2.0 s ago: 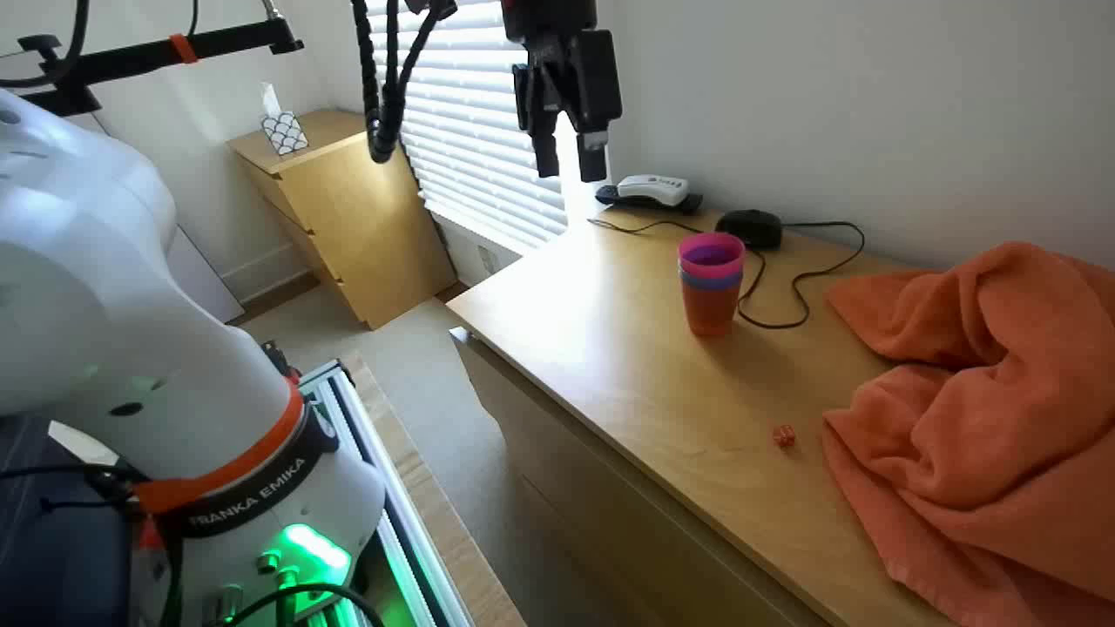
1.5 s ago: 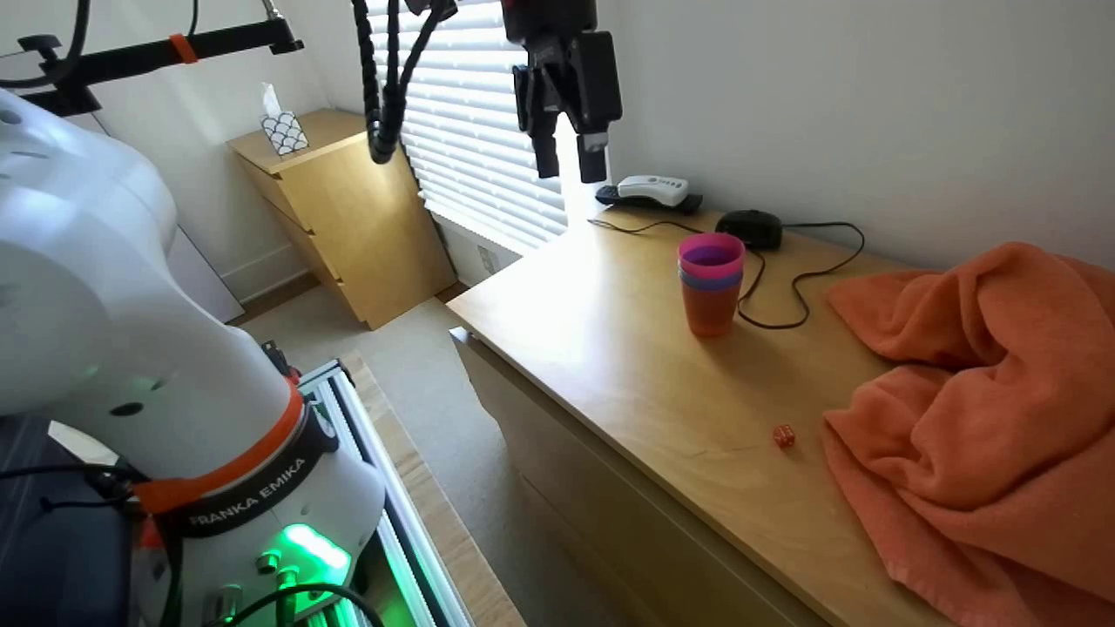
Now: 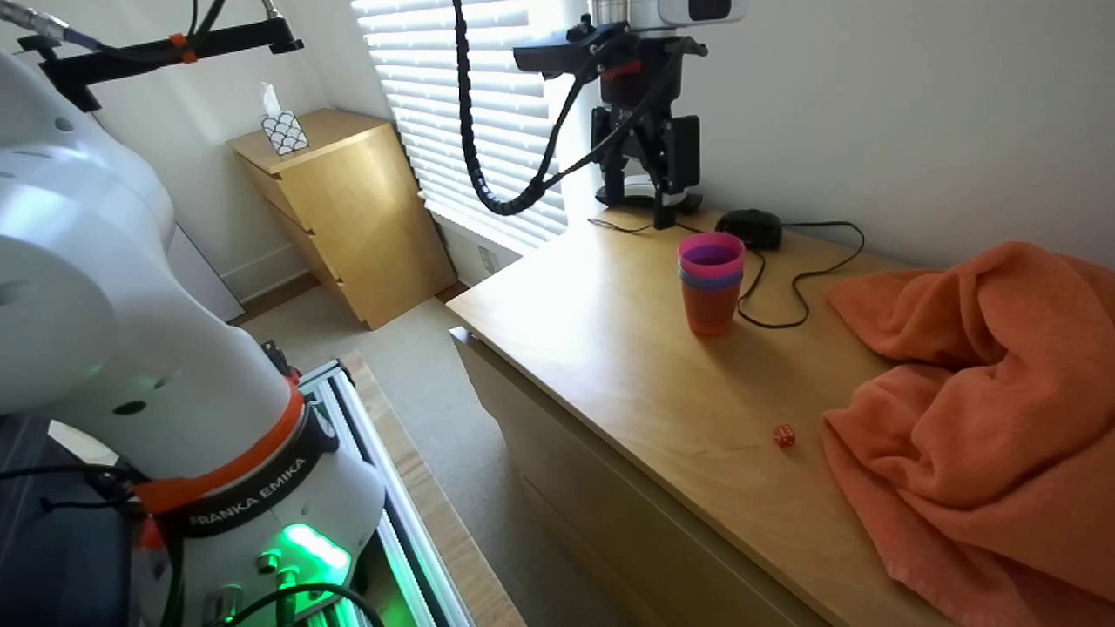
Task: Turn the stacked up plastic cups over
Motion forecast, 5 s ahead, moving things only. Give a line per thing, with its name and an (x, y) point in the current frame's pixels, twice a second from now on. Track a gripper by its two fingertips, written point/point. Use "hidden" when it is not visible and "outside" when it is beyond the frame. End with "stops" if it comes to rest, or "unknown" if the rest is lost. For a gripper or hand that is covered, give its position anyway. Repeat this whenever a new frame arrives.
stack of colored plastic cups: (711, 284) (711, 284) (711, 284) (711, 284) (710, 291) (710, 300) (709, 308) (712, 300) (721, 308) (727, 325) (730, 343)
gripper: (665, 228)/(617, 208) (693, 235)/(643, 214) (712, 252)/(662, 232) (705, 260)/(655, 240) (701, 269)/(669, 258) (692, 272)/(687, 272) (689, 291)/(684, 291) (700, 288)/(670, 291) (704, 287)/(657, 293) (700, 302)/(652, 307) (694, 310)/(647, 313)

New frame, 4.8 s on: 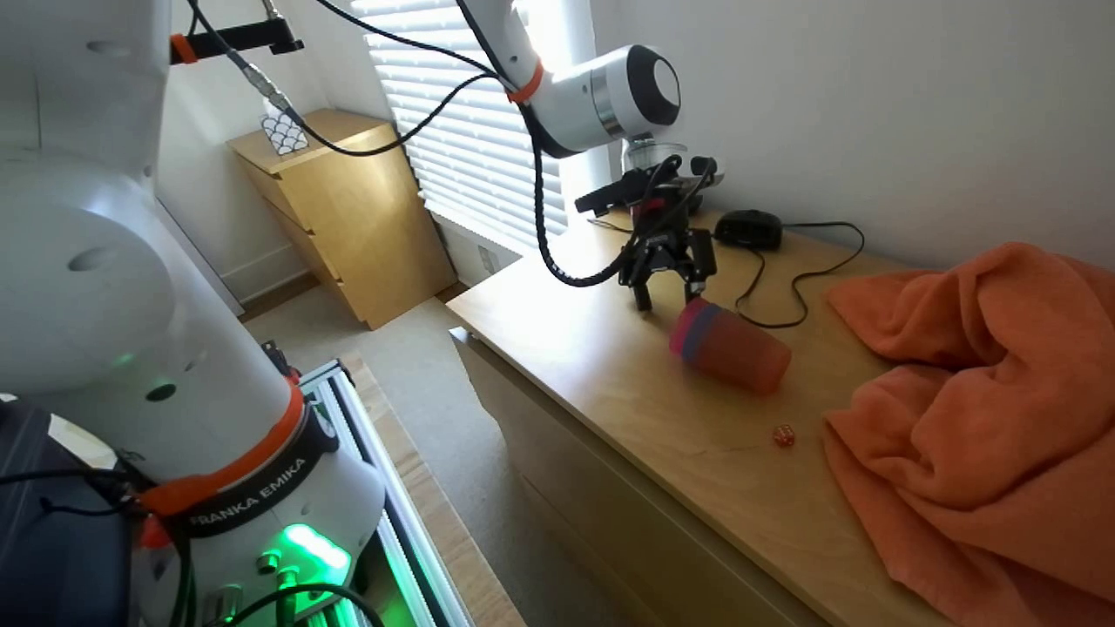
stack of colored plastic cups: (728, 345) (732, 341) (738, 336) (742, 333) (742, 333) (742, 333) (742, 333) (742, 333) (743, 328) (722, 307) (701, 278)
gripper: (694, 311)/(647, 315) (691, 299)/(647, 299) (725, 264)/(684, 261) (720, 266)/(680, 264) (737, 277)/(715, 266) (742, 294)/(747, 276) (742, 315)/(769, 294) (739, 338)/(772, 320) (739, 346)/(765, 331) (726, 325)/(747, 311) (693, 290)/(715, 278)

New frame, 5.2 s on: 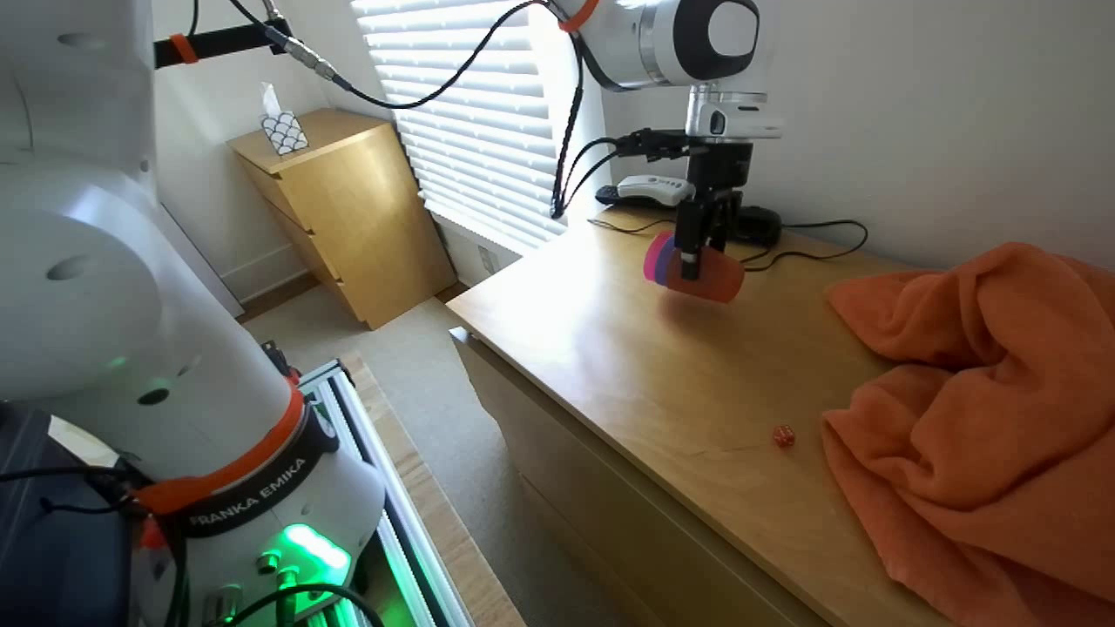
stack of colored plastic cups: (693, 266) (708, 253) (724, 250) (724, 254) (722, 262) (722, 270) stops
gripper: (692, 279)/(713, 268) (705, 258)/(730, 250) (718, 251)/(751, 245) (722, 249)/(759, 242) (707, 258)/(754, 252) (707, 266)/(752, 261) (706, 270)/(749, 262) (702, 264)/(748, 255) (700, 259)/(745, 250) (702, 258)/(748, 249) (709, 265)/(758, 257)

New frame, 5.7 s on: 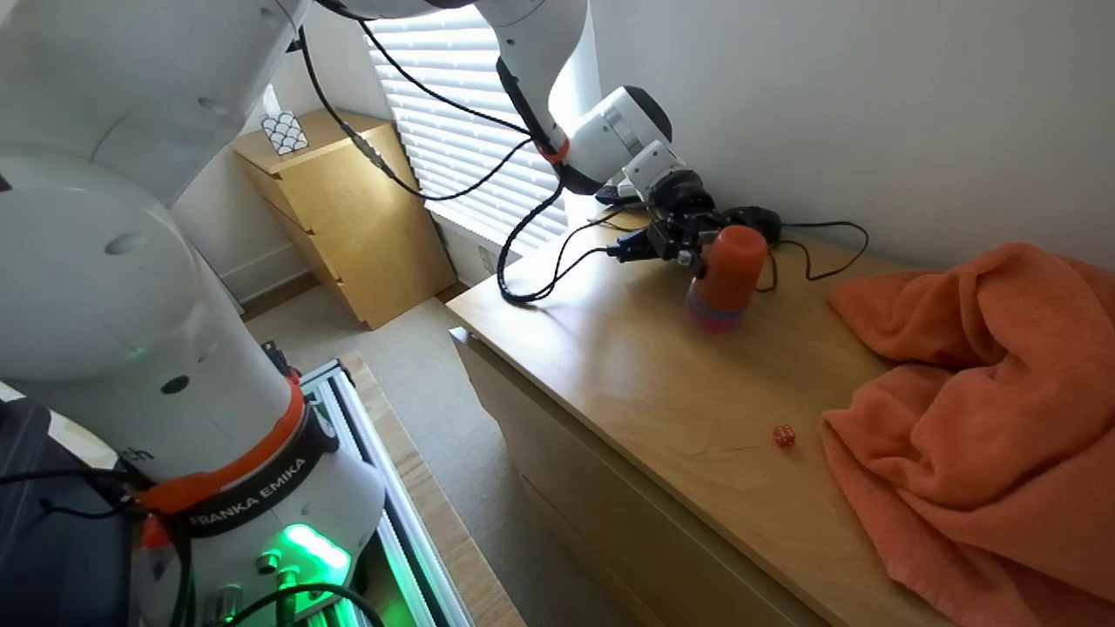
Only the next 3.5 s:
gripper: (708, 270)/(758, 263) (706, 271)/(759, 264) (701, 270)/(763, 262) (704, 256)/(767, 248) (729, 221)/(788, 205) (750, 208)/(795, 183) (754, 219)/(778, 186) (733, 228)/(744, 194)

